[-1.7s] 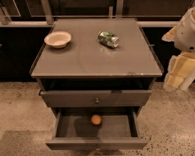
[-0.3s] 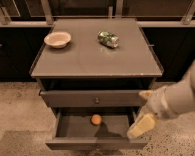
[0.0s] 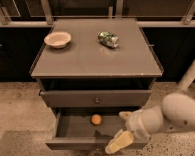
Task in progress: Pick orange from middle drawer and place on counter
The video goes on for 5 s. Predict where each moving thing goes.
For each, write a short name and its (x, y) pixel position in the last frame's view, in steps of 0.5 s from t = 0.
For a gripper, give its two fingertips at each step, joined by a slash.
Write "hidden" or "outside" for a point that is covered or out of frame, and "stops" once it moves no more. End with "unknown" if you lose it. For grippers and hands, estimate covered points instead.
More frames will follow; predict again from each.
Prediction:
robot gripper: (119, 114)/(107, 151) (116, 120)/(102, 155) (121, 125)/(105, 155) (122, 126)/(104, 149) (124, 126)/(104, 145) (122, 125)/(103, 142) (116, 120)/(97, 138) (110, 115)/(90, 135) (106, 114)/(86, 134) (106, 112)/(86, 132) (106, 109)/(87, 129)

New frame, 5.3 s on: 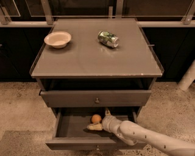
orange: (97, 119) (97, 119) (97, 119) (97, 119) (97, 118) (98, 118) (101, 118) (115, 119) (126, 122) (138, 114) (144, 110)
robot gripper: (107, 108)/(87, 127) (106, 108)/(88, 127) (104, 108)/(88, 126) (101, 110)/(89, 124) (98, 112)/(91, 121) (99, 112)/(92, 121) (101, 112)/(94, 121) (114, 112)/(108, 122) (125, 115)/(120, 126) (136, 105)/(131, 118) (142, 101)/(137, 114)

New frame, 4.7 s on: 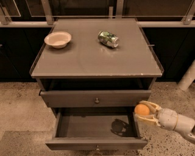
orange: (142, 111) (145, 109) (153, 100) (164, 86) (169, 79) (163, 76) (154, 66) (144, 56) (137, 53) (133, 53) (133, 53)
robot gripper: (140, 102)/(135, 115) (142, 100)/(138, 113) (150, 91)/(145, 105) (161, 76)/(155, 92) (166, 69)/(159, 85) (160, 65)/(153, 81) (151, 56)/(145, 72) (140, 47)/(135, 62) (133, 45)/(130, 60) (129, 45)/(126, 59) (129, 45)/(126, 59)

